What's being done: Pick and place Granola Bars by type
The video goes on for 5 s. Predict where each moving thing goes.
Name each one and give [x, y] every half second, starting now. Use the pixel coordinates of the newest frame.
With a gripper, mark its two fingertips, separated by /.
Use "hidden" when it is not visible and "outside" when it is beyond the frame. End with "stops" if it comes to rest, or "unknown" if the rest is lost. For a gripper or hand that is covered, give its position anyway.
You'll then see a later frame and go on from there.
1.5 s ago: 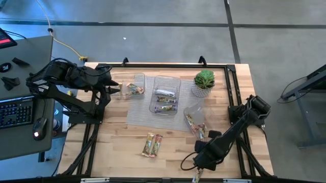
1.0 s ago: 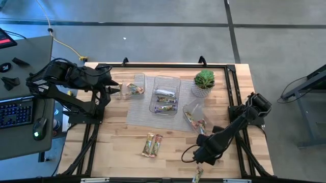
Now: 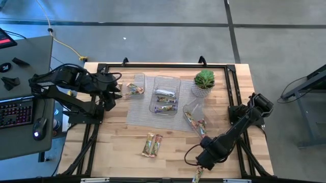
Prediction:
gold granola bar with silver back: hidden hidden hidden hidden hidden hidden hidden [187, 145] [154, 116] [135, 85] [135, 84]
robot's right gripper: [216, 155]/[219, 152] [217, 163]/[222, 161] [215, 160]/[222, 157] [215, 157]/[223, 153] [214, 156]/[221, 152] [217, 159]/[222, 156] [217, 169]/[220, 167] [191, 153]/[194, 151] [160, 121]/[162, 118] [138, 92]/[140, 89] [136, 87]/[137, 84]

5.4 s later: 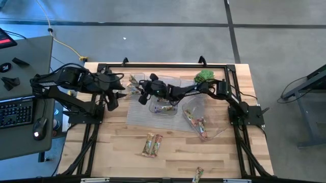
gold granola bar with silver back: [135, 83] [137, 82] [134, 85] [133, 83] [130, 88] [129, 88] [128, 88] hidden hidden hidden hidden
robot's left gripper: [125, 89]/[126, 95] [125, 89]/[126, 95] [125, 89]/[126, 95] [125, 89]/[126, 95] [125, 89]/[126, 95] [125, 89]/[126, 95] [131, 90]/[132, 96] [136, 94]/[137, 99] [140, 96]/[141, 101] stops
robot's right gripper: [136, 87]/[138, 84] [137, 84]/[139, 81] [135, 88]/[136, 85] [134, 87]/[136, 84] [133, 87]/[135, 82] [131, 90]/[131, 84] [162, 105]/[163, 99] [192, 154]/[189, 148] [198, 180]/[197, 180] outside outside

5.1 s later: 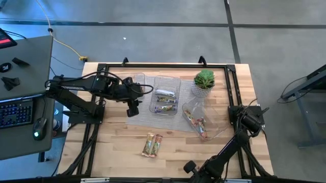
red granola bar with blue back: [197, 174] [190, 160] [181, 153] [173, 145] hidden hidden hidden hidden hidden hidden hidden
gold and green granola bar: [148, 144] [148, 144] [148, 144] [148, 144] [148, 144] [149, 145] [141, 137] stops
robot's left gripper: [141, 96]/[142, 101] [141, 97]/[142, 102] [134, 102]/[135, 107] [139, 136]/[139, 141] [146, 138]/[147, 143] [149, 139]/[151, 143] [140, 129]/[142, 134] [142, 126]/[144, 130] [146, 128]/[148, 132] [141, 127]/[143, 131] [140, 129]/[142, 133]
robot's right gripper: outside [186, 164]/[186, 164] [173, 147]/[173, 147] [169, 136]/[169, 136] stops

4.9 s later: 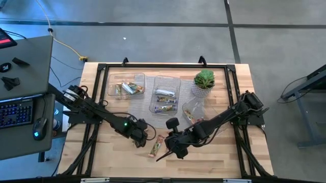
gold and green granola bar: [140, 136] [140, 136] [140, 136] [141, 136] [141, 136] [141, 136] hidden hidden [124, 87] stops
robot's left gripper: [139, 130]/[141, 134] [140, 129]/[142, 134] [142, 131]/[144, 135] [140, 131]/[144, 136] [140, 132]/[143, 136] [141, 131]/[143, 134] [139, 129]/[141, 132] [126, 99]/[129, 101] [119, 78]/[122, 80] [120, 80]/[123, 81] [121, 82]/[124, 83]
robot's right gripper: [167, 138]/[167, 138] [166, 138]/[166, 138] [163, 137]/[163, 137] [163, 136]/[163, 136] [162, 136]/[162, 136] [161, 137]/[161, 137] [162, 143]/[162, 143] [158, 138]/[158, 138] [155, 133]/[155, 133] stops

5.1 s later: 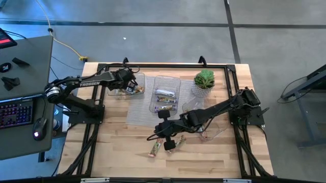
red granola bar with blue back: [176, 144] [176, 144] [176, 144] [176, 144] [176, 144] hidden hidden hidden hidden [185, 127] [170, 131]
robot's left gripper: [121, 82]/[124, 83] [122, 84]/[125, 86] [132, 81]/[135, 83] [139, 97]/[140, 100] [138, 100]/[140, 104] stops
robot's right gripper: [155, 132]/[155, 132] [152, 124]/[152, 124] [152, 127]/[152, 127] [150, 125]/[150, 125] [164, 139]/[164, 139] [168, 146]/[168, 144] [176, 152]/[172, 146] [179, 147]/[176, 141] [181, 146]/[181, 144] [197, 122]/[197, 119] [187, 124]/[187, 121]

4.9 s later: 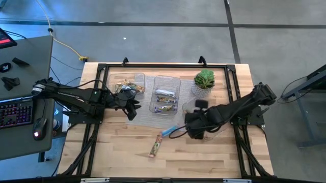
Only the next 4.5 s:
red granola bar with blue back: [170, 131] [169, 131] [169, 131] [169, 131] [169, 131] [168, 131] [168, 131] [169, 131] [175, 131] [184, 130]
robot's right gripper: [193, 119]/[193, 116] [172, 136]/[171, 130] [175, 130]/[173, 124] [172, 130]/[170, 125] [174, 128]/[172, 122] [176, 131]/[174, 125] [174, 128]/[173, 123] [175, 130]/[174, 128] [180, 130]/[180, 130] [195, 115]/[195, 115]

